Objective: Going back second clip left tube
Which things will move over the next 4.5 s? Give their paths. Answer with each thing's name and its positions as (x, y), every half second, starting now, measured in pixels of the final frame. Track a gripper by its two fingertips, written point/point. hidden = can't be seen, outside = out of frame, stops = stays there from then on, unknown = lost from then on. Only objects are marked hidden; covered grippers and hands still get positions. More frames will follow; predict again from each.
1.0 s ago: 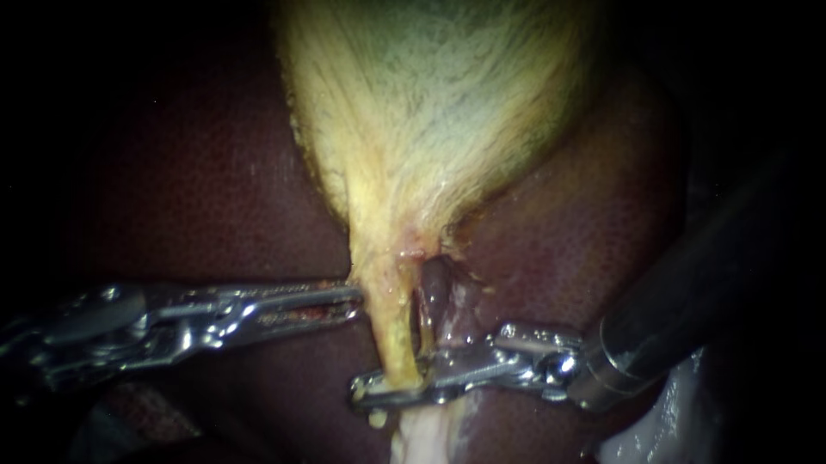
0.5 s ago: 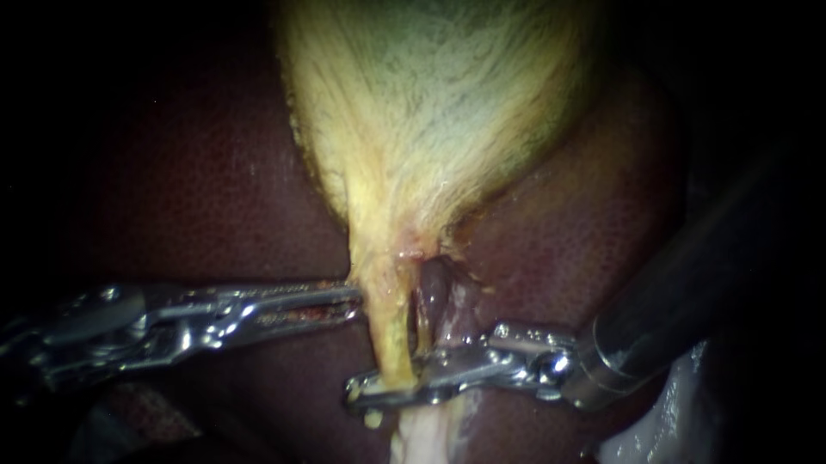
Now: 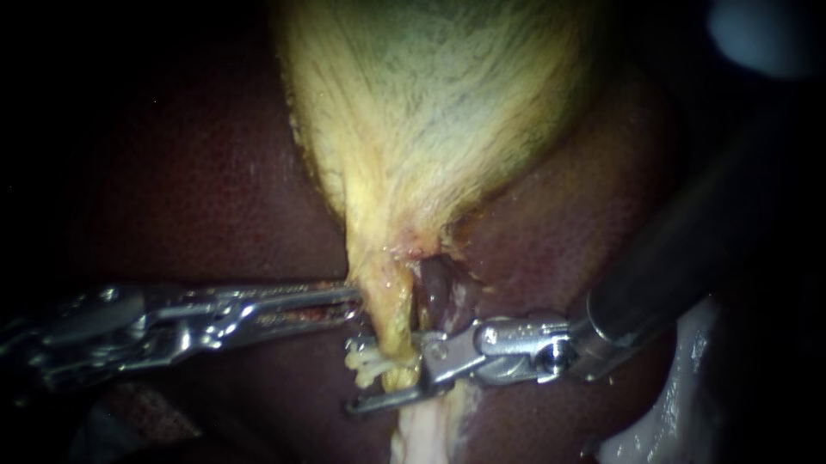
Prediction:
white surgical clip: (382, 366) (381, 379) (379, 360) (360, 360) (368, 351) (378, 356) (387, 364) stops
left gripper: (364, 291)/(363, 313) (363, 291)/(361, 313) (361, 298)/(361, 318) (367, 305)/(366, 326) (355, 282)/(355, 306) (352, 275)/(351, 300) (351, 275)/(350, 299) (350, 275)/(350, 298) (351, 275)/(351, 298) (357, 277)/(356, 299)
right gripper: (348, 344)/(348, 410) (345, 358)/(346, 429) (347, 336)/(346, 402) (325, 344)/(323, 404) (335, 320)/(333, 389) (348, 313)/(342, 380) (372, 313)/(362, 376) (440, 303)/(433, 375) (487, 269)/(481, 348) (497, 262)/(497, 343)

